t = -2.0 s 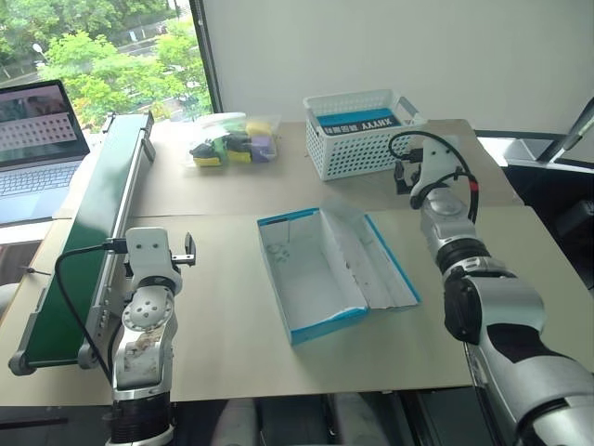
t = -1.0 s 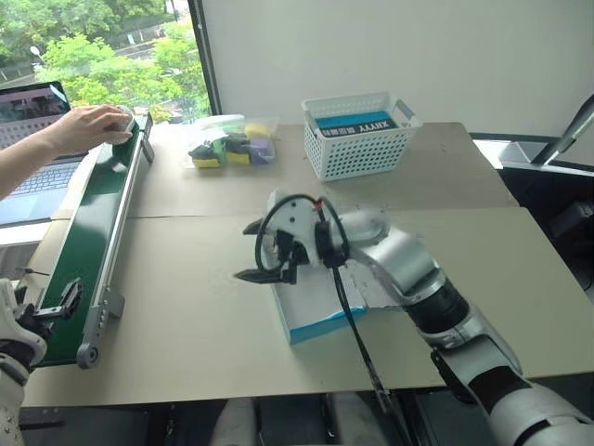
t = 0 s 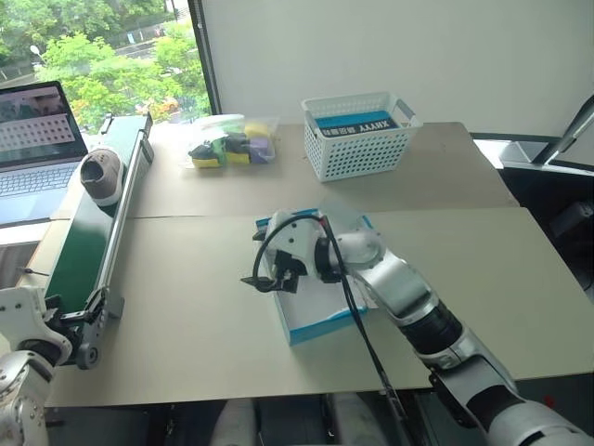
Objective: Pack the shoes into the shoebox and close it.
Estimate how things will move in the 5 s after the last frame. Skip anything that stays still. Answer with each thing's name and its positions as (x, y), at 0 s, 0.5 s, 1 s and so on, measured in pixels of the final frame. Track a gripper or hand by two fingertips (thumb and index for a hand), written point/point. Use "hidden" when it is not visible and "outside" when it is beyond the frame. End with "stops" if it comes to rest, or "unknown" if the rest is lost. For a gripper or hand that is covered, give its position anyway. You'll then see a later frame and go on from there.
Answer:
grey-brown sneaker with white sole: (103, 177) (92, 208) (105, 227) (155, 219) (205, 211) (233, 208) (221, 204) (241, 189) (241, 184) (249, 172) (274, 203)
left gripper: (56, 296)/(105, 287) (45, 287)/(102, 283) (59, 268)/(123, 269) (122, 250)/(172, 251) (185, 232)/(221, 232) (215, 230)/(249, 231) (204, 227)/(237, 228) (225, 215)/(257, 215) (226, 213)/(259, 211) (227, 221)/(275, 235) (234, 239)/(275, 262)
right gripper: (239, 280)/(252, 238) (241, 284)/(251, 242) (240, 273)/(247, 236) (237, 246)/(239, 222) (234, 219)/(231, 208) (233, 197)/(238, 200) (244, 190)/(249, 194) (240, 180)/(246, 187) (253, 177)/(254, 184) (264, 167)/(265, 175) (278, 196)/(283, 195)

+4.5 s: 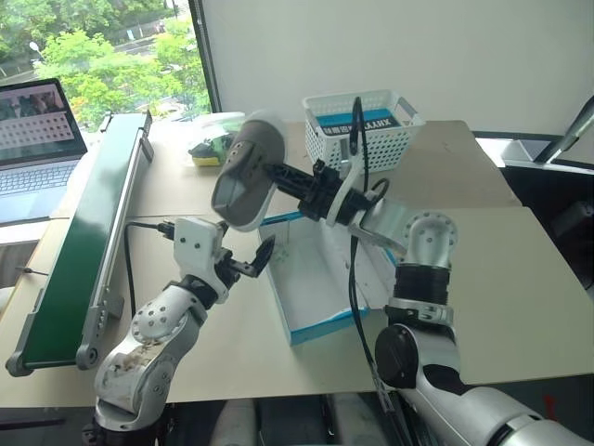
grey-brown sneaker with white sole: (249, 172) (274, 203) (298, 234) (317, 259) stops
grey-brown sneaker with white sole: hidden hidden hidden hidden hidden hidden (113, 129) (108, 147) (96, 180) (84, 213) (78, 238)
left gripper: (227, 221)/(275, 235) (234, 239)/(275, 262) (241, 258)/(275, 289) (246, 271)/(275, 308) (73, 251)/(130, 250) (37, 256)/(100, 249) (39, 268)/(103, 264) (40, 274)/(107, 272) (35, 275)/(103, 274) (31, 275)/(100, 275) (33, 276)/(95, 276)
right gripper: (264, 167)/(265, 175) (278, 196)/(283, 195) (293, 225)/(301, 216) (302, 245)/(311, 227) (273, 269)/(282, 240) (260, 270)/(272, 238) (254, 269)/(270, 235) (252, 270)/(269, 235) (249, 270)/(267, 236) stops
human hand: outside outside outside outside outside outside (98, 124)/(99, 107) (46, 142)/(46, 125) outside outside outside

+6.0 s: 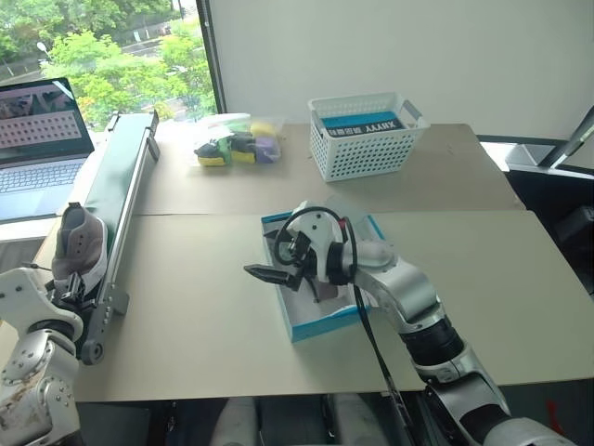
grey-brown sneaker with white sole: (80, 251) (87, 250) (104, 224) (182, 208) (225, 216) (236, 216) (235, 209) (233, 196) (244, 201) (278, 227) (289, 249)
left gripper: (56, 278)/(77, 274) (58, 278)/(71, 273) (76, 251)/(88, 247) (150, 237)/(163, 234) (194, 242)/(207, 238) (205, 240)/(218, 237) (206, 236)/(218, 233) (205, 230)/(220, 229) (211, 241)/(231, 248) (222, 277)/(237, 289) (237, 283)/(251, 297)
right gripper: (243, 268)/(263, 235) (245, 266)/(265, 234) (245, 260)/(265, 229) (247, 213)/(253, 215) (238, 206)/(251, 221) (235, 206)/(251, 222) (246, 198)/(251, 207) (243, 188)/(249, 194) (254, 190)/(259, 195) (285, 212)/(290, 214) (294, 230)/(299, 226)

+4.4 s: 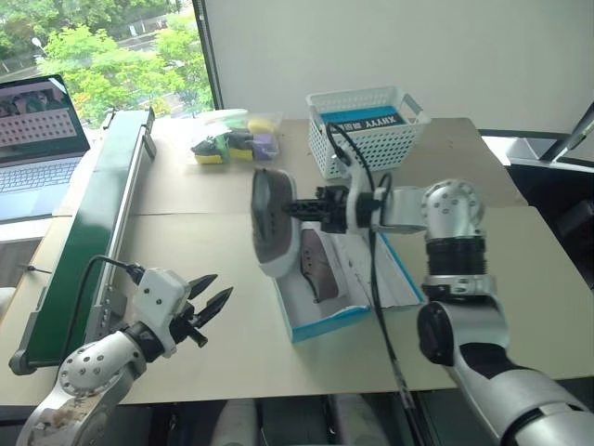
grey-brown sneaker with white sole: (322, 261) (329, 265) (330, 265) (329, 261) (323, 261) (320, 260) (321, 259) (325, 259) (310, 259) (301, 259) hidden
grey-brown sneaker with white sole: (276, 222) (287, 249) (297, 251) (310, 276) (306, 287) (303, 285) (303, 284) (307, 284) (293, 284) (286, 284) hidden
blue shoebox with hinged lid: (328, 271) (336, 273) (337, 273) (335, 273) (329, 273) (327, 272) (328, 271) (330, 270) (320, 267) (312, 267) (308, 271)
left gripper: (218, 275)/(234, 287) (237, 282)/(251, 296) (236, 284)/(251, 299) (236, 278)/(251, 293) (240, 274)/(254, 290) (241, 272)/(255, 288) (247, 267)/(260, 282) (255, 263)/(267, 280) stops
right gripper: (283, 208)/(288, 211) (292, 230)/(297, 226) (300, 230)/(305, 228) (311, 261)/(315, 255) (303, 271)/(307, 264) (287, 232)/(292, 225) (388, 308)/(394, 297) (407, 316)/(411, 313) (394, 290)/(399, 287) (368, 269)/(374, 265) (320, 251)/(326, 247)

